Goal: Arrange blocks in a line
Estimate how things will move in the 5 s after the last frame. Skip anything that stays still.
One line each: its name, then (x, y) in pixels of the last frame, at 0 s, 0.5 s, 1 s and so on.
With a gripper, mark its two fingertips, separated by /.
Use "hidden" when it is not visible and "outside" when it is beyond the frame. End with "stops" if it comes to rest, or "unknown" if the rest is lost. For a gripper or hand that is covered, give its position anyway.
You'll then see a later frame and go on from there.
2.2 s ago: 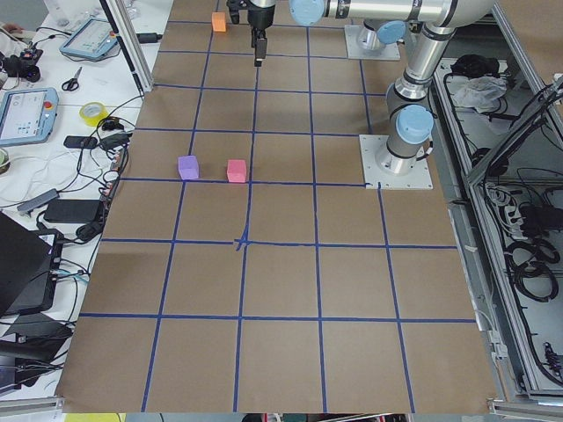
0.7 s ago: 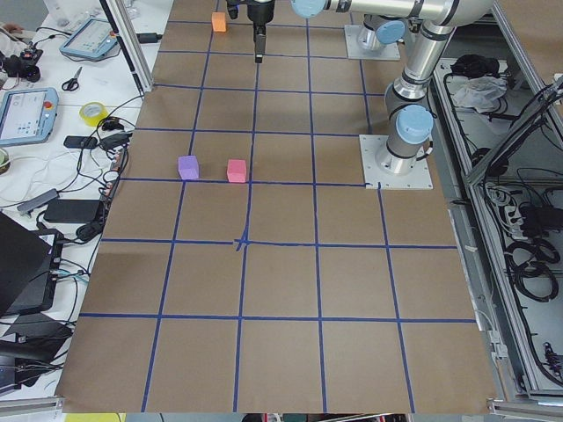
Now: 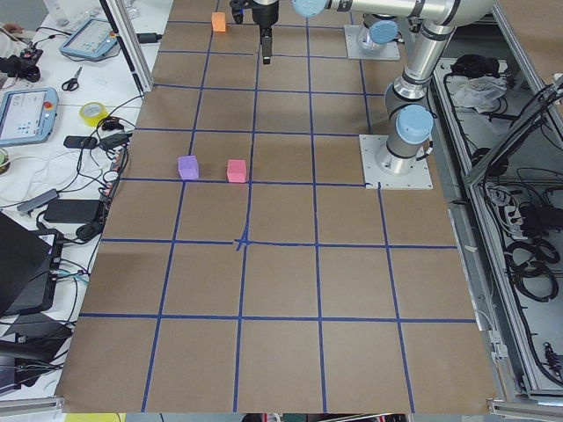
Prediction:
orange block: (219, 22) (219, 22) (219, 22) (219, 22) (219, 22) (219, 22) (218, 23) (217, 30) (215, 50) (212, 69) (212, 78)
robot's left gripper: (266, 65)/(265, 47) (267, 66)/(268, 49) (269, 65)/(271, 48) (268, 69)/(270, 51) (271, 70)/(273, 52) (273, 70)/(275, 53) (271, 70)/(273, 52) (271, 71)/(273, 53) (271, 71)/(271, 53) stops
robot's right gripper: outside outside (217, 3)/outside (221, 19)/(218, 9) (222, 25)/(221, 16) (220, 28)/(221, 19) (219, 29)/(220, 23) (218, 32)/(219, 26) (213, 59)/(215, 52) (212, 76)/(215, 69) (211, 88)/(214, 80)

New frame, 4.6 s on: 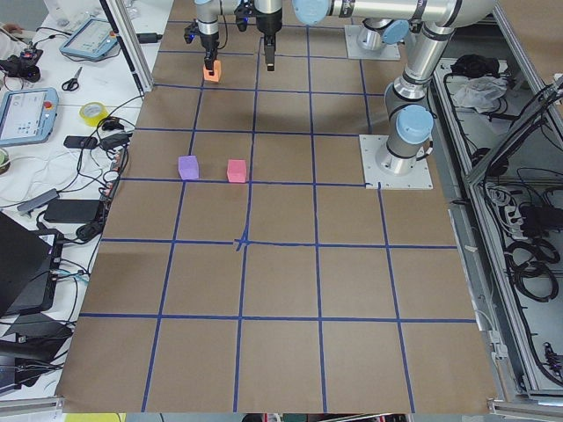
orange block: (212, 71) (212, 79) (211, 86) stops
robot's left gripper: (271, 71)/(271, 54) (270, 76)/(270, 58) (268, 82)/(268, 64) (265, 83)/(265, 66) (264, 83)/(264, 66) (263, 82)/(263, 65) (254, 82)/(254, 65) (234, 82)/(234, 65) (220, 83)/(220, 67) (212, 86)/(211, 71) (209, 89)/(208, 74)
robot's right gripper: (212, 77)/(215, 70) (211, 89)/(213, 81) (212, 93)/(214, 85) (211, 94)/(214, 87) (210, 97)/(213, 88) (203, 70)/(207, 58) (218, 9)/outside outside outside outside outside

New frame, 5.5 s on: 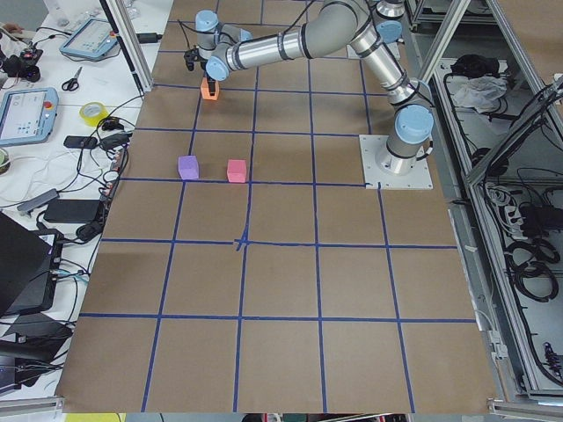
orange block: (209, 89) (208, 87) (205, 88) (198, 100) (200, 133) (202, 146) (204, 157) (206, 164) (209, 166) stops
robot's left gripper: (212, 96)/(210, 81) (210, 97)/(209, 86) (206, 95)/(206, 86) (197, 107)/(196, 96) (200, 141)/(200, 129) (203, 163)/(204, 150) (204, 172)/(205, 160) (208, 174)/(208, 162) (211, 176)/(211, 164) stops

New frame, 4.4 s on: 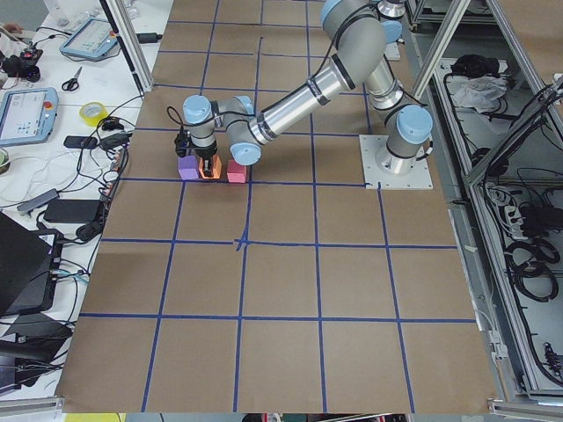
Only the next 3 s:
robot's left gripper: (211, 177)/(211, 165) (211, 178)/(212, 166) (211, 179)/(211, 166) (209, 176)/(209, 157) (212, 155)/(213, 136) (219, 128)/(221, 109) (241, 80)/(244, 63)

